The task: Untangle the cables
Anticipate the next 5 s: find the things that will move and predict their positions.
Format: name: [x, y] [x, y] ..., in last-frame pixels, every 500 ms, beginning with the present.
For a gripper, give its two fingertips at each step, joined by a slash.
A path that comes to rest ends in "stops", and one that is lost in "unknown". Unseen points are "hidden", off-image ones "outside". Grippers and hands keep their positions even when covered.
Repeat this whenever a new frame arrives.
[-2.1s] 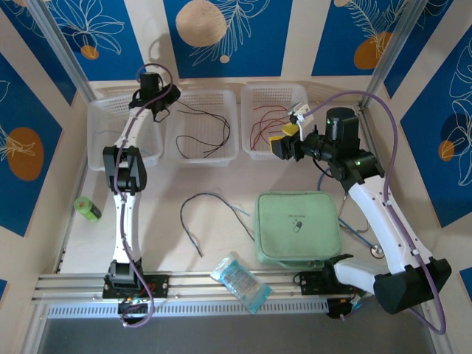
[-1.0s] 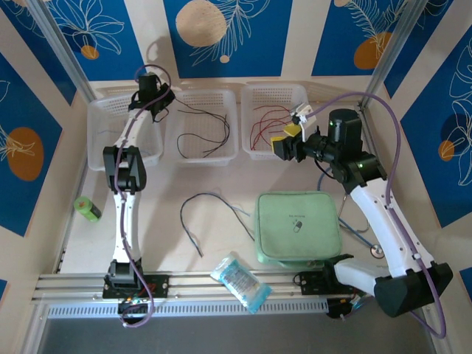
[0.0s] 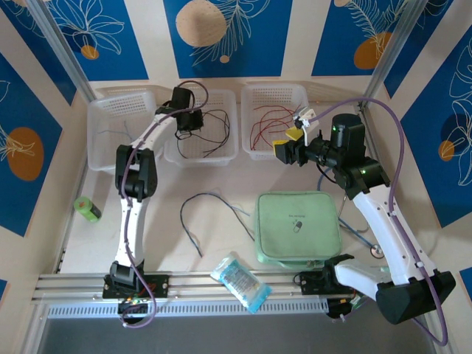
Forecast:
black cable: [210, 215] [210, 215] [210, 215] [210, 215] [210, 215] [210, 215] [210, 215] [210, 215] [210, 212] [209, 207] [209, 203]
light blue cable: [205, 213] [205, 213] [205, 213] [205, 213] [205, 213] [205, 213] [205, 213] [205, 213] [204, 210] [202, 205] [203, 201]
robot's left gripper: [199, 124]/[199, 124] [195, 131]/[202, 130] [183, 104]/[198, 100] [174, 131]/[189, 128] [170, 179]/[184, 175] [172, 194]/[185, 189] [173, 194]/[185, 189] [173, 194]/[185, 189] [172, 194]/[185, 189] [172, 189]/[184, 184] [182, 176]/[193, 178]
robot's right gripper: [275, 143]/[287, 133] [275, 144]/[288, 133] [268, 155]/[280, 145] [244, 184]/[253, 175] [238, 202]/[242, 194] [239, 211]/[241, 206] [239, 210]/[241, 205] [239, 212]/[241, 208] [239, 209]/[239, 209] [233, 196]/[233, 196] [227, 187]/[227, 187]

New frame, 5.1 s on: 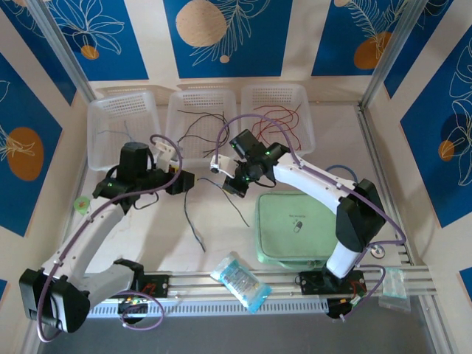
black cable: [209, 202] [210, 204] [210, 205] [210, 206] [211, 205] [215, 199] [220, 194] [224, 188] [236, 154] [263, 146] [268, 139]
light blue cable: [204, 200] [205, 201] [207, 201] [207, 200] [206, 199] [210, 193] [211, 187] [209, 182] [203, 156] [198, 147] [184, 143]
robot's left gripper: [187, 173]/[197, 177] [201, 177]/[206, 191] [210, 182]/[213, 193] [214, 184]/[215, 187] [213, 179]/[213, 179] [212, 166]/[212, 166] [212, 165]/[212, 165] [202, 152]/[202, 152] [188, 141]/[188, 141] [180, 144]/[180, 144] [155, 138]/[155, 138]
robot's right gripper: [226, 187]/[226, 187] [224, 188]/[224, 188] [221, 186]/[221, 186] [219, 187]/[219, 187] [226, 183]/[229, 170] [232, 188]/[238, 177] [223, 192]/[226, 187] [231, 179]/[231, 179] [261, 148]/[261, 148] [300, 132]/[300, 132] [328, 131]/[328, 131]

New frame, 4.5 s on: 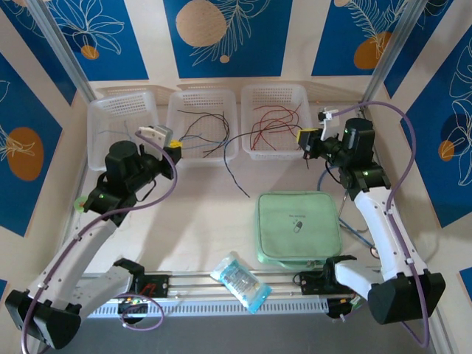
black cable: [263, 146] [268, 139] [279, 133] [312, 133] [343, 135] [341, 122] [334, 110] [332, 105] [326, 103] [314, 99] [291, 97]
light blue cable: [198, 147] [184, 143] [162, 142] [132, 145] [127, 142] [143, 119] [136, 90] [130, 90] [131, 112] [138, 136] [139, 132]
robot's left gripper: [179, 144]/[180, 144] [154, 138]/[155, 138] [123, 138]/[123, 138] [103, 145]/[103, 145] [115, 135]/[115, 135] [117, 92]/[117, 92] [102, 50]/[102, 50] [95, 33]/[95, 33] [123, 100]/[123, 100] [127, 134]/[127, 134] [120, 139]/[136, 125]
robot's right gripper: [300, 132]/[300, 132] [328, 131]/[328, 131] [341, 131]/[341, 131] [361, 131]/[361, 131] [362, 129]/[362, 129] [361, 115]/[361, 115] [355, 101]/[355, 101] [354, 94]/[355, 94] [336, 88]/[337, 88] [333, 85]/[333, 85] [310, 86]/[310, 86]

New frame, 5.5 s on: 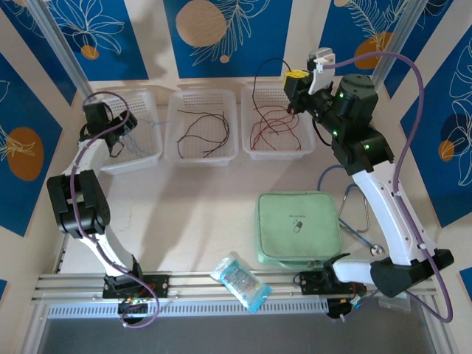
black cable: [271, 88] [268, 87] [265, 85] [261, 84] [261, 84] [261, 84] [263, 83] [263, 83] [253, 83] [241, 83] [228, 83]
robot's left gripper: [111, 132]/[129, 120] [139, 133]/[147, 122] [146, 132]/[149, 120] [148, 132]/[150, 120] [152, 132]/[154, 124] [154, 129]/[154, 123] [155, 125]/[155, 124] [147, 120]/[147, 120] [127, 129]/[127, 129] [129, 147]/[133, 144] [117, 135]/[129, 123]
robot's right gripper: [288, 74]/[288, 74] [270, 68]/[270, 68] [273, 68]/[273, 68] [281, 66]/[281, 66] [282, 65]/[282, 65] [282, 65]/[282, 65] [283, 65]/[284, 65] [284, 65]/[284, 65] [281, 66]/[281, 66] [263, 70]/[263, 70] [244, 63]/[244, 63]

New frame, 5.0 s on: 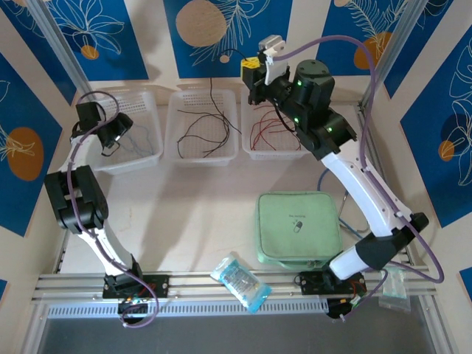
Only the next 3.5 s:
black cable: [228, 83] [212, 91] [201, 122] [199, 136] stops
robot's left gripper: [118, 136]/[129, 124] [137, 128]/[153, 119] [145, 143]/[161, 135] [144, 153]/[160, 145] [140, 157]/[162, 147] [139, 163]/[163, 157] [135, 162]/[161, 163] [137, 167]/[162, 169]
robot's right gripper: [244, 63]/[244, 63] [221, 56]/[221, 56] [207, 116]/[208, 116] [208, 135]/[212, 133] [203, 125]/[225, 113] [284, 125]/[311, 122] [308, 160]/[333, 163] [302, 166]/[327, 166]

